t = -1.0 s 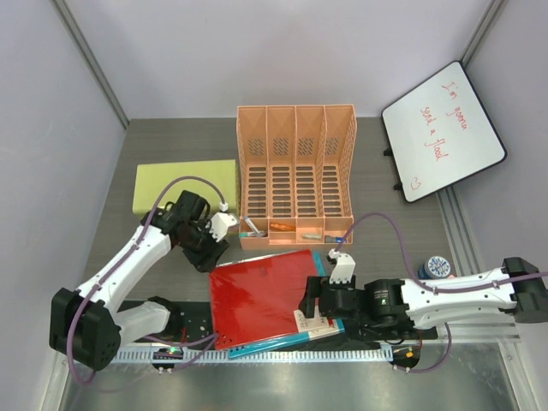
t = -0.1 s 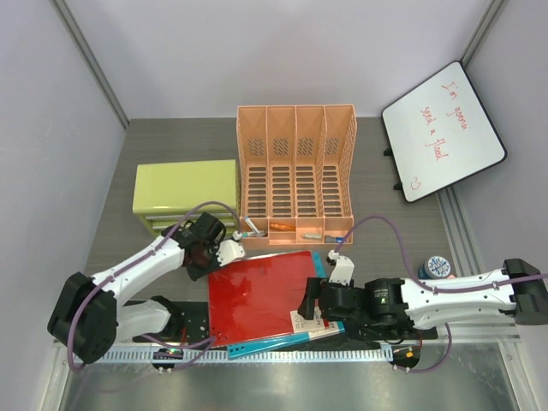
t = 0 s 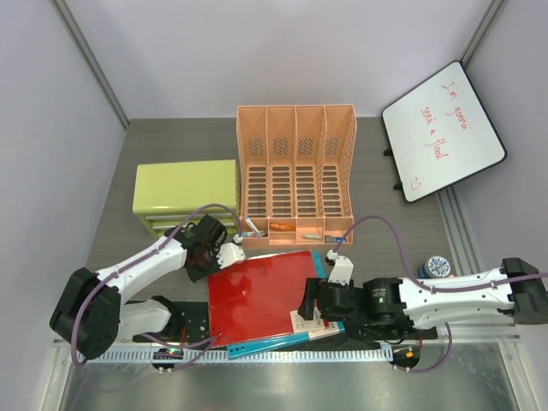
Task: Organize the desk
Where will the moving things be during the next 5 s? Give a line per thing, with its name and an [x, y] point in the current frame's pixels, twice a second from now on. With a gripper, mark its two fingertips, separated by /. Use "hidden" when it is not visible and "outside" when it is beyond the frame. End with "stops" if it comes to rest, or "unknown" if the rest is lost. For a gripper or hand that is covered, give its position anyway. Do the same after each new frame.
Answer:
red folder: [265, 298] [266, 298] [268, 299] [270, 300] [272, 301] [274, 300] [267, 289] [259, 276] [298, 237] [338, 197] [385, 256]
robot's left gripper: [198, 272]/[199, 278] [202, 269]/[204, 275] [209, 270]/[210, 276] [217, 270]/[218, 276] [217, 269]/[218, 274] [221, 270]/[221, 274] [242, 268]/[243, 272] [233, 195]/[235, 198] [205, 194]/[207, 196] [205, 203]/[207, 205] [205, 208]/[207, 210]
robot's right gripper: [300, 311]/[327, 311] [304, 311]/[332, 312] [304, 315]/[332, 317] [307, 316]/[333, 319] [330, 319]/[330, 319] [323, 314]/[330, 316] [319, 309]/[319, 309] [307, 282]/[307, 282] [314, 231]/[314, 231] [370, 159]/[370, 159] [400, 123]/[400, 123]

